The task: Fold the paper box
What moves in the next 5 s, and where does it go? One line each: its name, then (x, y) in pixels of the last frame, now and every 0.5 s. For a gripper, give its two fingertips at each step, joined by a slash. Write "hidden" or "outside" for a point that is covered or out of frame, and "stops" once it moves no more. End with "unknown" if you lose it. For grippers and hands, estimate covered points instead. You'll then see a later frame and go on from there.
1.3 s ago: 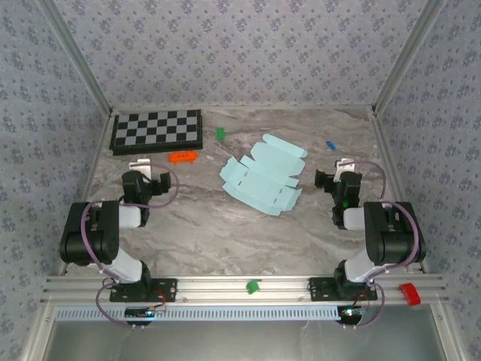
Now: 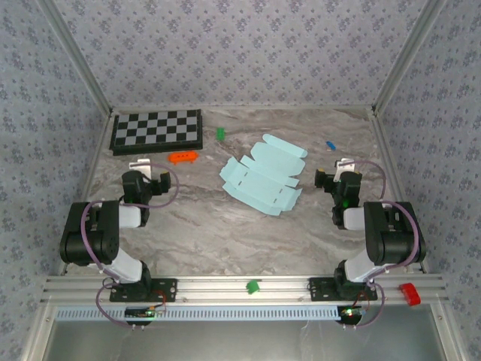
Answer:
light blue paper box: (264, 175) (264, 175) (264, 175) (264, 175) (268, 180) (275, 189) (277, 193) (275, 193) (273, 192) (270, 194) (265, 194)
robot's left gripper: (137, 175)/(163, 173) (138, 155)/(164, 149) (216, 159)/(224, 159) (237, 164)/(237, 164) (237, 178)/(238, 178) (249, 198)/(249, 198) (255, 176)/(259, 177) (274, 159)/(275, 159) (265, 168)/(266, 168) (247, 185)/(247, 185) (243, 203)/(243, 203)
robot's right gripper: (323, 170)/(349, 172) (329, 154)/(356, 159) (283, 174)/(302, 173) (277, 189)/(283, 190) (286, 190)/(290, 191) (292, 190)/(296, 190) (295, 180)/(297, 181) (287, 201)/(287, 201) (283, 201)/(284, 201) (288, 197)/(288, 197) (279, 183)/(279, 183)

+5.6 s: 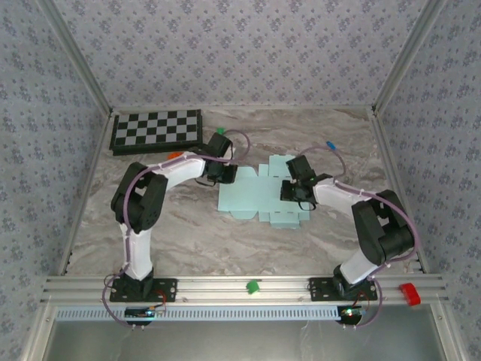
light blue paper box: (265, 193) (257, 189) (248, 191) stops
robot's left gripper: (231, 179)/(231, 179) (223, 191)/(223, 191) (223, 213)/(223, 213) (225, 197)/(232, 197) (223, 155)/(233, 156) (222, 149)/(233, 150) (224, 151)/(235, 153) (224, 150)/(235, 152) (223, 155)/(235, 157) (222, 153)/(234, 156) (227, 154)/(235, 156)
robot's right gripper: (288, 193)/(288, 193) (282, 188)/(282, 188) (259, 173)/(259, 173) (256, 170)/(256, 170) (258, 173)/(261, 173) (259, 184)/(261, 184) stops

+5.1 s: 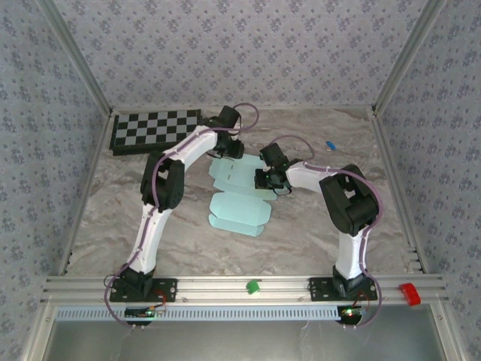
robot's left gripper: (229, 153)/(238, 155) (237, 153)/(245, 155) (239, 155)/(248, 157) (227, 152)/(241, 155) (200, 177)/(216, 177) (208, 180)/(222, 179) (215, 181)/(225, 180) (218, 182)/(226, 181) (228, 178)/(236, 178) (229, 180)/(237, 180) (217, 167)/(227, 166)

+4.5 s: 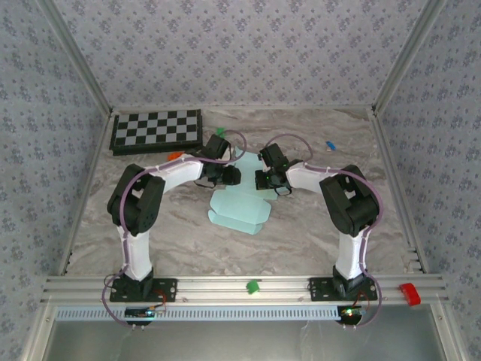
robot's left gripper: (228, 180)/(237, 180) (217, 167)/(227, 166) (224, 182)/(224, 182) (239, 190)/(239, 190) (241, 191)/(242, 191) (241, 195)/(241, 195) (241, 195)/(241, 195) (241, 195)/(241, 195) (236, 195)/(240, 195) (220, 195)/(227, 195) (217, 202)/(219, 202)
robot's right gripper: (261, 183)/(261, 183) (261, 185)/(262, 185) (264, 188)/(268, 187) (274, 162)/(282, 161) (275, 161)/(284, 160) (270, 162)/(281, 161) (266, 163)/(275, 162) (267, 163)/(272, 162) (269, 163)/(269, 163) (271, 157)/(271, 157) (269, 152)/(269, 152)

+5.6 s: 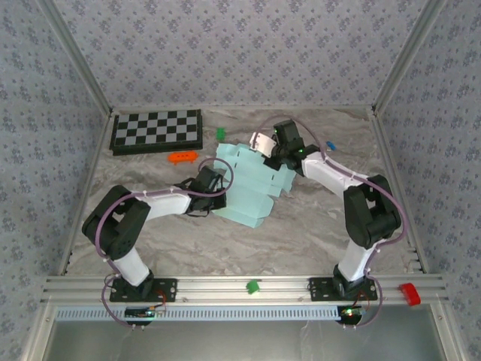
robot's left gripper: (222, 201)/(222, 201) (225, 199)/(225, 199) (227, 198)/(227, 198) (228, 198)/(229, 198) (227, 199)/(232, 198) (200, 185)/(213, 184) (164, 178)/(181, 174) (176, 169)/(192, 166) (191, 165)/(206, 165) (202, 163)/(214, 165) (207, 168)/(218, 170)
robot's right gripper: (265, 152)/(265, 151) (260, 157)/(260, 156) (258, 160)/(258, 159) (257, 163)/(257, 163) (257, 164)/(257, 163) (256, 162)/(256, 162) (254, 162)/(254, 162) stops

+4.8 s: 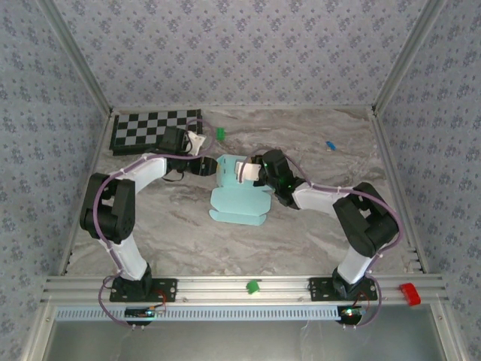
robot's left gripper: (205, 165)/(216, 167) (211, 172)/(221, 175) (215, 172)/(224, 175) (217, 169)/(225, 172) (217, 167)/(226, 170) (215, 168)/(223, 170) (215, 168)/(224, 172) (202, 161)/(212, 163) (198, 159)/(207, 159) (209, 162)/(217, 164) (212, 167)/(220, 169)

